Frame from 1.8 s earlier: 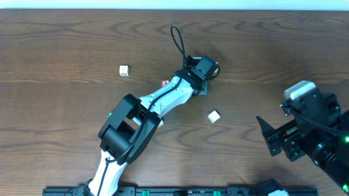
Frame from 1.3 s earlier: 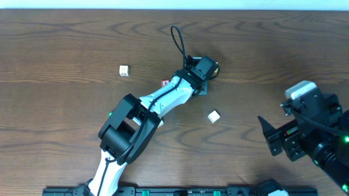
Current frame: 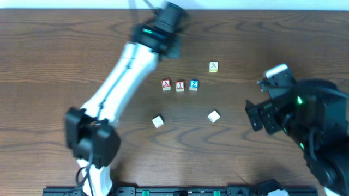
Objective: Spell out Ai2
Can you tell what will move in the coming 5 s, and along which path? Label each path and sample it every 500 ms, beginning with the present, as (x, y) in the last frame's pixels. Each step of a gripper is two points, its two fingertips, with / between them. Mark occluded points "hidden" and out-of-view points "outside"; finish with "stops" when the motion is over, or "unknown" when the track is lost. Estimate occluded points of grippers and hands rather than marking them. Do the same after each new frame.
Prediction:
robot's left gripper: (156, 45)/(164, 46) (121, 37)/(132, 37) (141, 77)/(141, 77) (153, 84)/(153, 84) (157, 82)/(157, 82) (158, 84)/(158, 84) (160, 83)/(160, 83) (164, 84)/(164, 84) (165, 85)/(165, 85) (166, 85)/(166, 85) (154, 88)/(155, 87)
robot's right gripper: (247, 101)/(284, 84) (242, 87)/(275, 71) (235, 81)/(235, 81) (212, 89)/(212, 89) (207, 88)/(207, 88) (202, 84)/(202, 84) (197, 85)/(197, 85) (196, 85)/(196, 85) (192, 87)/(192, 87) (192, 85)/(192, 85) (199, 86)/(199, 86)

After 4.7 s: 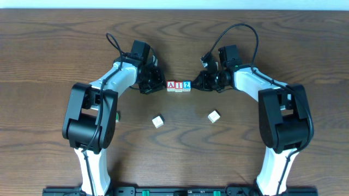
robot's left gripper: (165, 87)/(166, 87) (149, 73)/(150, 73) (127, 78)/(128, 78) (102, 91)/(133, 97) (100, 91)/(132, 97) (53, 112)/(91, 110) (74, 124)/(103, 119) (82, 129)/(109, 126) stops
robot's right gripper: (192, 85)/(192, 85) (208, 76)/(208, 76) (238, 91)/(241, 90) (237, 111)/(268, 101) (237, 111)/(268, 101) (237, 111)/(269, 101) (237, 111)/(269, 101) (237, 111)/(269, 101) (237, 111)/(269, 101) (237, 111)/(269, 101) (240, 130)/(271, 108)

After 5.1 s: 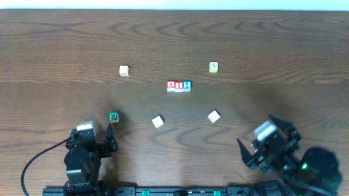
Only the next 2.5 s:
robot's right gripper: (239, 139)/(267, 117) (226, 153)/(248, 132) (223, 155)/(243, 135) stops

